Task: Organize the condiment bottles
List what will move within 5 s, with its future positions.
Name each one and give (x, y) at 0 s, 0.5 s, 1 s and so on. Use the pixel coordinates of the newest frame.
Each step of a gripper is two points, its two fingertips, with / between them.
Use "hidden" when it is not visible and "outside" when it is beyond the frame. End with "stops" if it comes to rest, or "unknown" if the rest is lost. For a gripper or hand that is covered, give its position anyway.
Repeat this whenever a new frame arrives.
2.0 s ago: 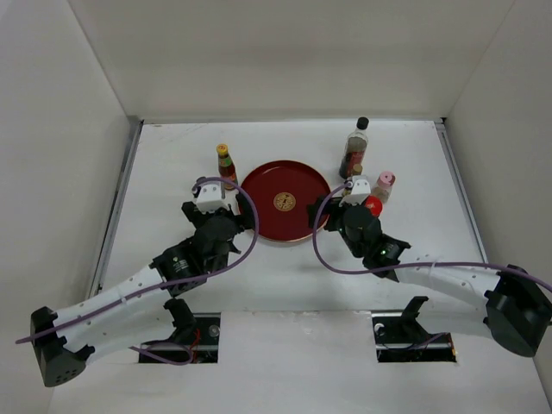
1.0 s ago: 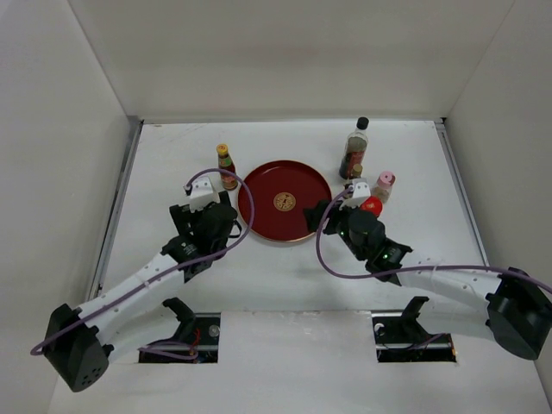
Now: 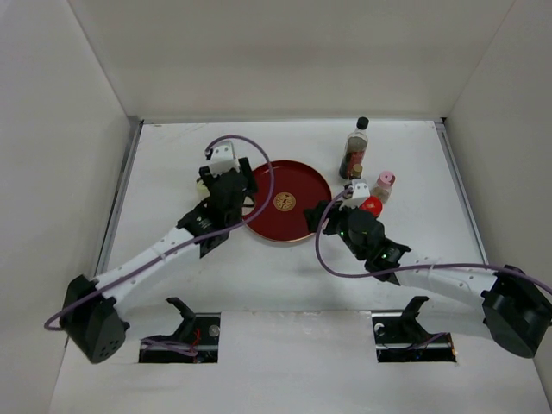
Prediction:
glass shaker with dark lid: (243, 196) (275, 171) stops
yellow-capped red sauce bottle: hidden (227, 167) (227, 167) hidden (227, 167) (227, 167) (227, 166) (255, 168) stops
robot's left gripper: (224, 175)/(246, 171) (263, 158)/(281, 157) (265, 154)/(292, 153) (215, 134)/(238, 127) (216, 151)/(234, 147) (218, 149)/(228, 146) (219, 145)/(230, 143) (251, 144)/(261, 143) (254, 153)/(264, 152) (232, 148)/(262, 143) (187, 188)/(215, 178)
robot's right gripper: (305, 209)/(329, 205) (315, 203)/(339, 201) (316, 201)/(340, 200) (315, 204)/(340, 203) stops

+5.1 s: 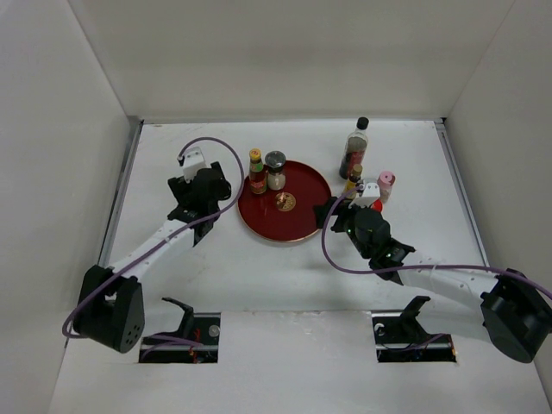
tall dark bottle with black cap: (354, 150) (354, 150) (354, 150) (354, 150) (354, 150) (354, 150) (354, 150) (354, 149) (354, 146) (319, 147) (303, 154)
robot's left gripper: (188, 192)/(215, 182) (191, 188)/(212, 180) (207, 188)/(221, 184) (240, 195)/(255, 195) (238, 194)/(267, 193) (214, 196)/(245, 189) (204, 202)/(234, 193) stops
robot's right gripper: (314, 206)/(339, 205) (314, 206)/(339, 205) (313, 208)/(339, 206) (313, 208)/(337, 207) (325, 201)/(327, 201) (342, 133)/(370, 139) (345, 127)/(371, 131) (354, 123)/(367, 124) (353, 120)/(364, 121) (319, 113)/(331, 113) (299, 132)/(310, 131)

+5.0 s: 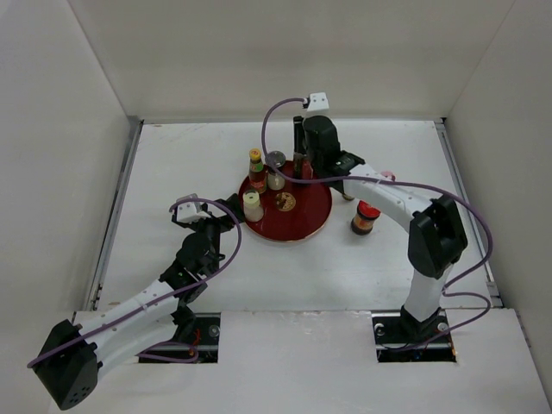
red-lidded jar: (366, 215) (366, 215) (366, 215) (366, 215) hidden hidden (280, 196) stops
small yellow-label bottle: (352, 182) (352, 182) (352, 182) (352, 182) (352, 182) (352, 182) (352, 182) (352, 182) (352, 182) (335, 180) (319, 180)
robot's right gripper: (298, 132)/(309, 131) (289, 139)/(316, 137) (358, 176)/(388, 184) (356, 209)/(380, 214) (325, 200)/(349, 200) (273, 194)/(294, 190) (276, 176)/(306, 172) (348, 156)/(375, 162) (352, 166)/(362, 168) (336, 161)/(346, 162) (314, 167)/(324, 167)

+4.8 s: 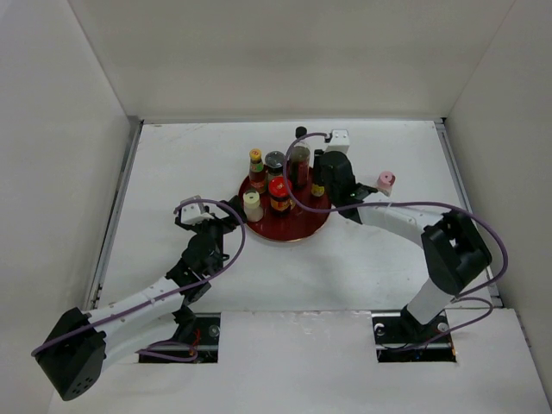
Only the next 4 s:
pink-capped spice shaker: (382, 187) (382, 187) (382, 187) (371, 192) (329, 209) (299, 215) stops
robot's left gripper: (207, 205)/(236, 195) (206, 205)/(235, 195) (206, 205)/(235, 195) (206, 205)/(235, 195) (208, 206)/(237, 196) (205, 207)/(235, 196) (201, 202)/(230, 189) (216, 211)/(248, 204) unknown
robot's right gripper: (316, 165)/(326, 165) (309, 164)/(332, 163) (375, 155)/(402, 166) (380, 175)/(394, 180) (327, 197)/(344, 196) (293, 208)/(308, 205) (306, 192)/(336, 190) (363, 197)/(388, 210) unknown

